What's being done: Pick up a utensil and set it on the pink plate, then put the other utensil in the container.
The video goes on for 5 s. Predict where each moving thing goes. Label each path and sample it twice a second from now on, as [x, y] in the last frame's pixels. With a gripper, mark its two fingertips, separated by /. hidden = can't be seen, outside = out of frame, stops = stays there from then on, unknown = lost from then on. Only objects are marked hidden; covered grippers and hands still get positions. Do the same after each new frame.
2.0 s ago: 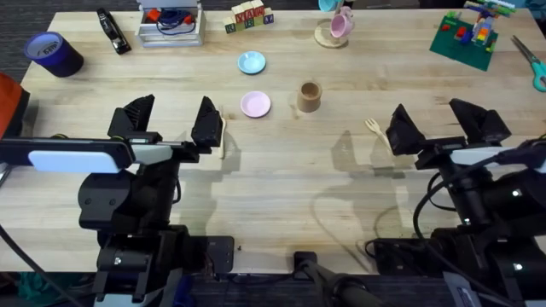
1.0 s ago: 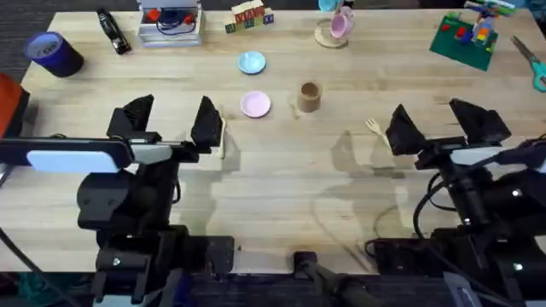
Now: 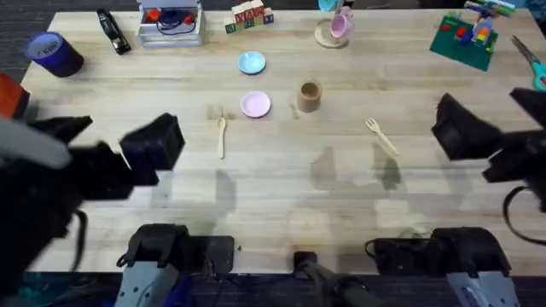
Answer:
robot's left gripper: [88, 117]/[158, 114] [85, 100]/[157, 98] [104, 91]/[170, 90] [109, 87]/[174, 85] [133, 90]/[190, 86] [157, 107]/[205, 104] [190, 115]/[232, 116] [198, 122]/[236, 121] [197, 133]/[234, 131] stops
robot's right gripper: [450, 95]/[513, 92] [454, 91]/[517, 89] [456, 83]/[520, 83] [457, 79]/[522, 78] stops

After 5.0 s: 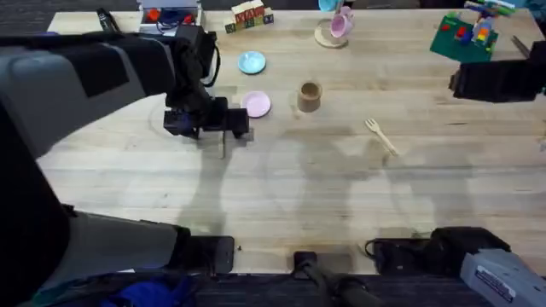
wooden spoon: [222, 138] [218, 137] [216, 136] [209, 111] [217, 95] [232, 94] [246, 98] [256, 101] [257, 104] stops
robot's left gripper: [198, 135]/[234, 133] [218, 132]/[218, 132] [218, 134]/[218, 134] [209, 106]/[209, 106] [217, 84]/[217, 84] [237, 83]/[237, 83] [246, 90]/[246, 90] [258, 96]/[258, 96] [255, 100]/[261, 101] [248, 99]/[266, 102] [230, 82]/[266, 87]

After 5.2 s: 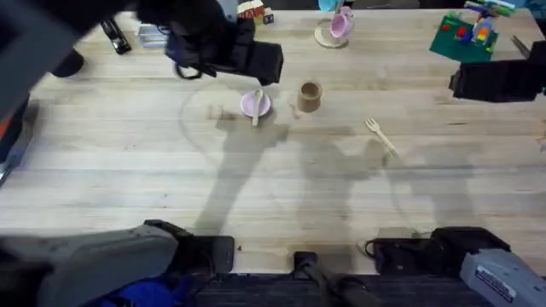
robot's left gripper: [217, 73]/[261, 79] [174, 65]/[236, 72] [162, 79]/[226, 87] [187, 67]/[239, 107] [223, 102]/[261, 141] [233, 97]/[270, 137] stops
robot's right gripper: [457, 79]/[522, 78] [457, 79]/[522, 78] [458, 77]/[523, 77] [457, 79]/[522, 78] [453, 102]/[517, 98] [430, 152]/[482, 134] [404, 148]/[440, 126] [389, 146]/[418, 126] [376, 137]/[403, 119] [366, 142]/[391, 123] [366, 141]/[392, 123]

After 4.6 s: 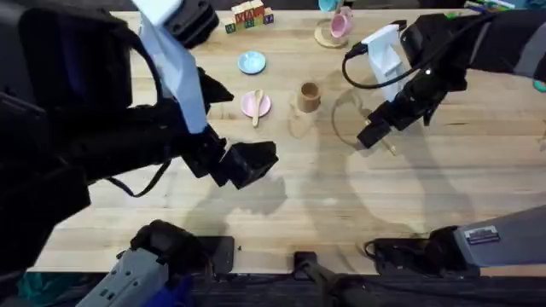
wooden fork: [382, 137] [382, 137] [382, 137] [381, 136] [384, 124] [390, 97] [386, 71] [370, 60] [352, 58] [334, 55] [324, 60]
robot's right gripper: [366, 142]/[392, 123] [366, 141]/[392, 123] [372, 138]/[388, 128] [379, 133]/[379, 133] [382, 132]/[382, 132] [394, 93]/[394, 93] [383, 70]/[383, 70] [365, 50]/[365, 50] [352, 48]/[352, 48] [335, 56]/[335, 56] [313, 65]/[313, 64]

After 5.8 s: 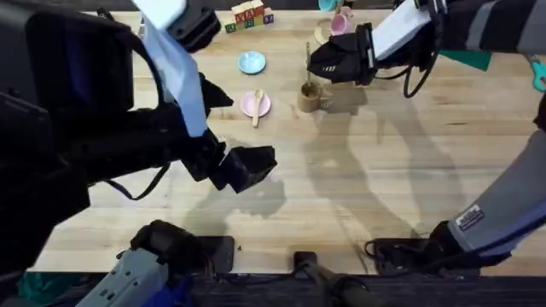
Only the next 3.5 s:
wooden fork: [309, 67] [307, 73] [305, 83] [304, 92] stops
robot's right gripper: [310, 64]/[310, 64] [308, 72]/[308, 72] [307, 84]/[306, 79] [308, 93]/[305, 72] [309, 97]/[305, 69] [309, 75]/[308, 64] [322, 78]/[334, 62] [373, 109]/[400, 81]

